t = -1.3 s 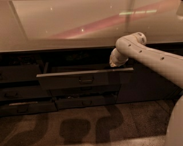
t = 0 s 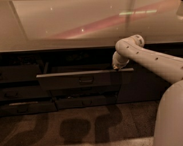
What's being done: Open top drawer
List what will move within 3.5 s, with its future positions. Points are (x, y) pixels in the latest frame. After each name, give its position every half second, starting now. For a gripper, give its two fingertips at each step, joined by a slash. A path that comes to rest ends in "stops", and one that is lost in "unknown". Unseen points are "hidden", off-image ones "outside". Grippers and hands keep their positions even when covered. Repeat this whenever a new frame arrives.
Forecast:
dark gray drawer: (85, 72) (85, 73) (85, 76) (86, 81) (86, 88) (87, 93) (88, 101) (88, 101)
green chip bag: (77, 56) (77, 56) (77, 59) (76, 65) (76, 72) (77, 77) (77, 86) (77, 86)
robot gripper: (117, 71)/(114, 68) (117, 72)/(114, 69) (117, 75)/(113, 69) (118, 83)/(111, 66) (122, 93)/(114, 67) (127, 103)/(118, 75) (130, 116)/(121, 85) (131, 116)/(122, 86)

